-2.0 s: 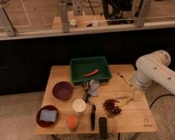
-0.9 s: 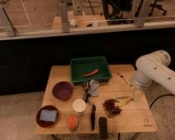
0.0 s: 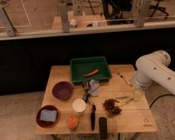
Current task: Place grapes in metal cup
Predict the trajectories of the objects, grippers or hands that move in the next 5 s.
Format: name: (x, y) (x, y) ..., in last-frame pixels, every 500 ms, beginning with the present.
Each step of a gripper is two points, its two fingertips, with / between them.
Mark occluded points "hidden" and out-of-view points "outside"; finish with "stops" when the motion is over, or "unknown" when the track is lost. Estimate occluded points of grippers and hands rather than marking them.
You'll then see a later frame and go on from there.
robot's right gripper: (135, 101)/(130, 82) (135, 102)/(130, 82) (126, 107)/(120, 88) (121, 109)/(114, 92) (119, 112)/(112, 95) (117, 118)/(108, 100) (115, 117)/(106, 100) (113, 117)/(105, 102) (110, 113)/(107, 107) (109, 111)/(108, 110) (109, 106)/(108, 105)

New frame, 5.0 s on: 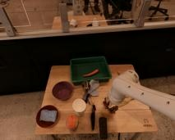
bunch of dark red grapes: (111, 105) (101, 100) (94, 93) (90, 90) (87, 86) (86, 83) (85, 81) (84, 80) (85, 82) (88, 83) (88, 83)
robot's right gripper: (109, 106)/(108, 105) (99, 99)/(98, 98) (93, 92)/(92, 91) (87, 88)/(87, 87) (84, 85)/(83, 84) (84, 80)/(83, 79) (83, 78)/(82, 77) (82, 78)/(81, 77) (83, 79)/(83, 78) (85, 80)/(84, 79) (88, 83)/(84, 78)

